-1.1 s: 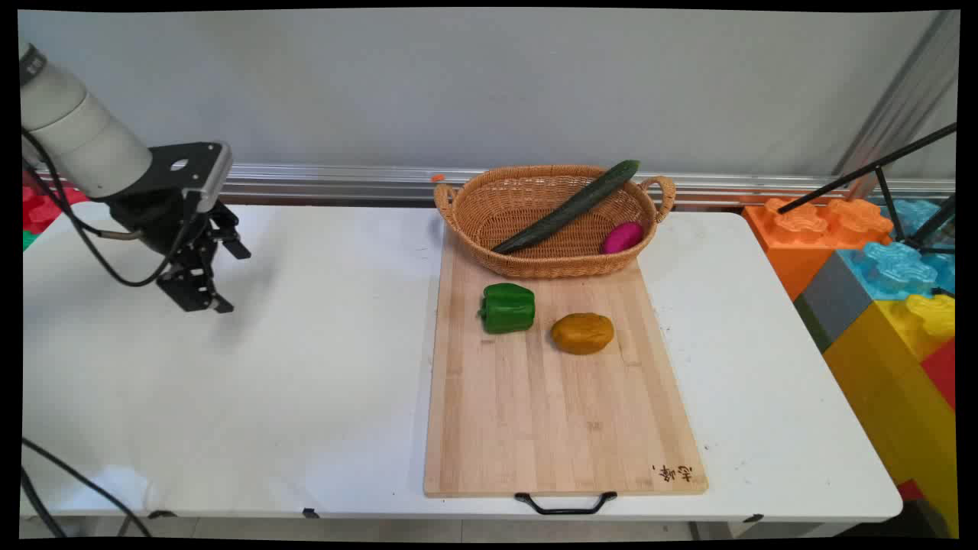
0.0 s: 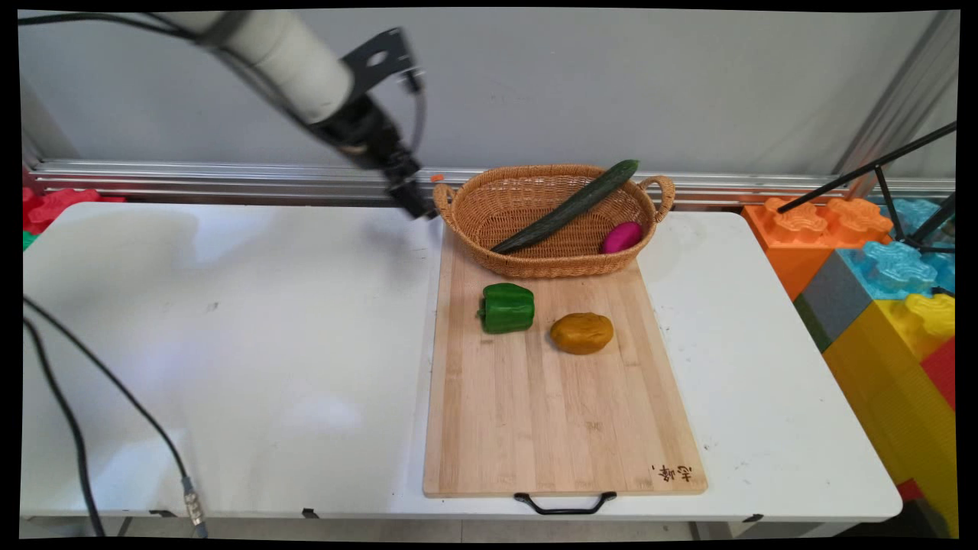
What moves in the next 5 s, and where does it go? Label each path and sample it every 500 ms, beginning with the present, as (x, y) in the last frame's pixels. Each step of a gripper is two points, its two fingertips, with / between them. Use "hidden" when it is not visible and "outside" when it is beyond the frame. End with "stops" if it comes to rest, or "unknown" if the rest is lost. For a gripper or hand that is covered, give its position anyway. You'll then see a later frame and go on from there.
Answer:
long green cucumber: (569, 211) (569, 211) (569, 211) (569, 211) (569, 206) (576, 185) (611, 140) (659, 152) (657, 243) (599, 324) (552, 350)
black robot gripper: (422, 215)/(436, 214) (527, 195)/(519, 182) (567, 209)/(549, 189) (579, 225)/(560, 202) (580, 219)/(566, 201) (586, 196)/(574, 179) (619, 153)/(607, 134) (666, 169)/(653, 147) (651, 265)/(643, 238) (581, 348)/(580, 317) (529, 373)/(533, 342)

